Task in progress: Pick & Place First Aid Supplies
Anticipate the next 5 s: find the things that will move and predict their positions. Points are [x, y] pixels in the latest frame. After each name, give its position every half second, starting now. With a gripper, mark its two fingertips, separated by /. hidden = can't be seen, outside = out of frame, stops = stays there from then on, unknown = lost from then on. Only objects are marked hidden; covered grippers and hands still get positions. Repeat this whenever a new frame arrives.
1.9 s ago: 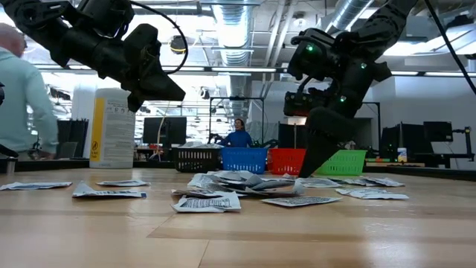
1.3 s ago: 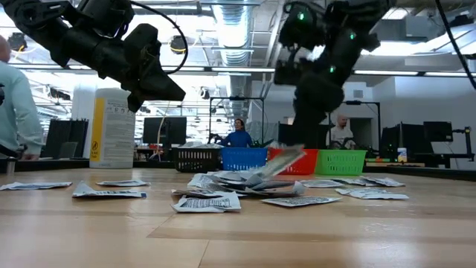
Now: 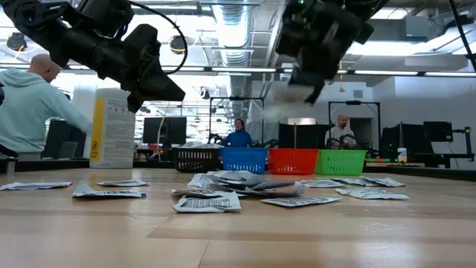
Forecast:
small white first aid packet: [290, 94] [280, 105] [284, 141] [287, 176] [282, 168] [283, 168] [276, 177] [276, 178] [276, 178] [279, 178] [283, 177]
long white first aid packet: [281, 110] [269, 130] [270, 157] [271, 184] stops
robot's right gripper: [288, 98]/[288, 98] [280, 108]/[280, 108] [277, 107]/[277, 111] [290, 129]/[289, 134] [295, 176]/[295, 181] [294, 177]/[294, 182] [287, 161]/[288, 168] [283, 166]/[286, 171] [279, 183]/[282, 187] [284, 182]/[285, 183] [270, 146]/[271, 147]

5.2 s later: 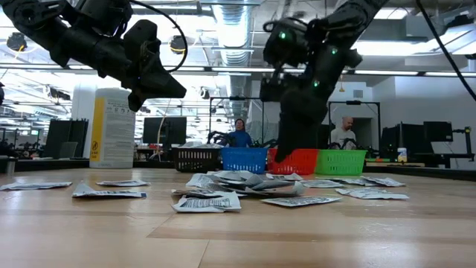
small white first aid packet: [284, 177] [284, 177] [284, 177] [275, 161] [254, 122] [255, 110] [262, 111] [277, 128] [289, 142] hidden hidden
robot's left gripper: [184, 95]/[185, 92] [184, 95]/[185, 92] [182, 100]/[182, 97] [181, 101]/[182, 98] [182, 100]/[182, 97] [187, 92]/[188, 89] [181, 79]/[183, 78] [173, 82]/[175, 81] [171, 83]/[173, 82] [177, 82]/[179, 80] [185, 80]/[186, 78]
robot's right gripper: [274, 161]/[275, 161] [275, 169]/[277, 169] [284, 188]/[285, 186] [282, 182]/[283, 182] [247, 116]/[248, 117] [238, 67]/[238, 68] [269, 107]/[269, 107] [284, 133]/[284, 133] [283, 133]/[283, 134] [281, 129]/[282, 130] [276, 113]/[276, 115]

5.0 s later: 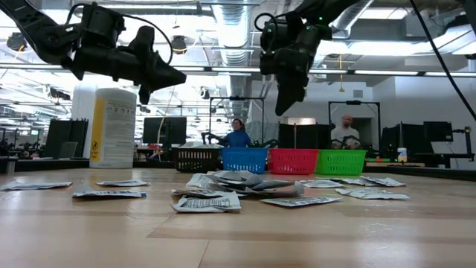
robot's left gripper: [185, 80]/[186, 78] [189, 72]/[188, 68] stops
robot's right gripper: [276, 113]/[276, 115] [311, 127]/[310, 129] [324, 159]/[323, 160] [330, 176]/[328, 176] [332, 176]/[329, 177] [331, 176]/[326, 176] [327, 175]/[318, 174] [326, 176]/[317, 174] [324, 175]/[315, 173] [330, 193]/[320, 189] [332, 197]/[323, 193]

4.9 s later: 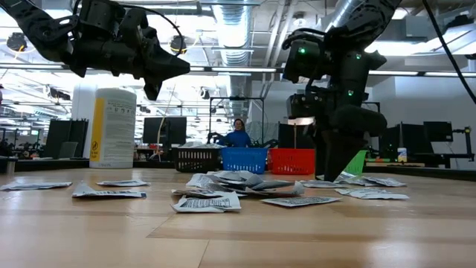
white printed first aid packet: [350, 178] [350, 174] [348, 169] [340, 162] [320, 147] [314, 139] [312, 137] [313, 155] [321, 182] stops
flat white first aid packet: [334, 178] [331, 179] [327, 180] [319, 173] [302, 159] [297, 151] [295, 148] [293, 164] [292, 177] stops
robot's right gripper: [332, 198]/[322, 193] [330, 195]/[325, 192] [322, 182]/[320, 182] [319, 181]/[318, 181] [295, 159]/[295, 159] [288, 147]/[287, 147] [289, 147]/[289, 147] [288, 147]/[288, 147] [290, 147]/[289, 148] [325, 178]/[322, 177] [327, 191]/[323, 190]

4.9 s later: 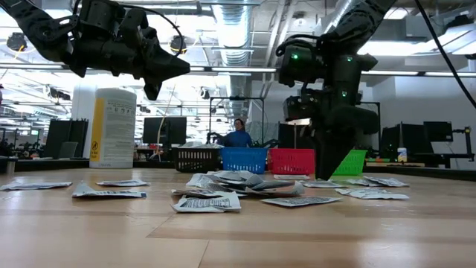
robot's right gripper: [325, 188]/[321, 187] [327, 194]/[326, 193] [326, 192]/[325, 192] [322, 193]/[317, 190] [327, 202]/[322, 199] [326, 201]/[325, 200] [321, 192]/[321, 192] [316, 175]/[316, 175] [323, 176]/[316, 173] [324, 177]/[313, 173] [331, 204]/[322, 200]

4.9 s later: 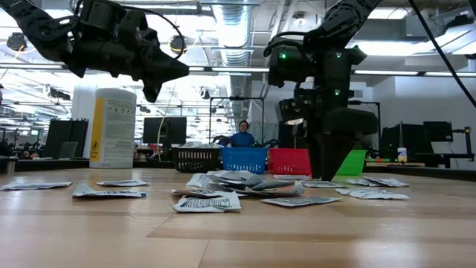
white printed first aid packet: [317, 182] [315, 180] [313, 178] [305, 179] [308, 179] [320, 181] [274, 142] [243, 117] [250, 125] [251, 128] hidden
robot's left gripper: [188, 73]/[188, 70] [188, 73]/[188, 69] [188, 72]/[188, 69] [188, 72]/[188, 69] [188, 73]/[188, 70] [188, 73]/[188, 70] [188, 73]/[188, 70] [189, 75]/[189, 71] [190, 77]/[189, 74] [190, 76]/[190, 73] [188, 59]/[187, 55]
robot's right gripper: [332, 205]/[322, 201] [322, 193]/[317, 190] [322, 192]/[318, 190] [312, 179]/[309, 179] [311, 178]/[311, 178] [323, 179]/[323, 179] [276, 144]/[276, 144] [244, 108]/[244, 108] [249, 111]/[250, 111] [246, 110]/[251, 112] [245, 110]/[248, 112]

